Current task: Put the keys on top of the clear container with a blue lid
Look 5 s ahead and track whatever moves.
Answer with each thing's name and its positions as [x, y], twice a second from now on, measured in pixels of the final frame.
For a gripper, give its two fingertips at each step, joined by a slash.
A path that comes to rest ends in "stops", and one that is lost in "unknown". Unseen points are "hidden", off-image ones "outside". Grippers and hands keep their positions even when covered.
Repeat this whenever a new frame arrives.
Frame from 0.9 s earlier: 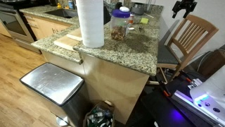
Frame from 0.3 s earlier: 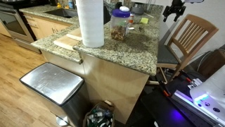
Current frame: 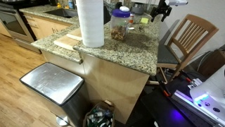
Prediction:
keys: [141, 28] [141, 28] [141, 28] [141, 28] [141, 28] [141, 29] [142, 28] [143, 22] [148, 8] [151, 3] hidden
gripper: [161, 21]/[152, 22] [158, 21]/[149, 21] [149, 24]/[140, 23] [147, 27]/[137, 26] [148, 30]/[139, 29] [146, 30]/[140, 30] [145, 30]/[143, 30] [143, 26]/[143, 26] [151, 8]/[150, 8] [155, 4]/[155, 4] outside

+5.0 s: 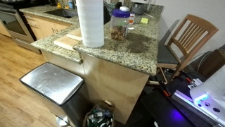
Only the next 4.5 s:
keys: hidden hidden hidden hidden hidden hidden [116, 3] [115, 6] [123, 4] [124, 8]
gripper: outside outside outside outside outside outside [120, 1]/[119, 1] [119, 5]/[118, 5] [124, 1]/[124, 1] [126, 8]/[126, 8]

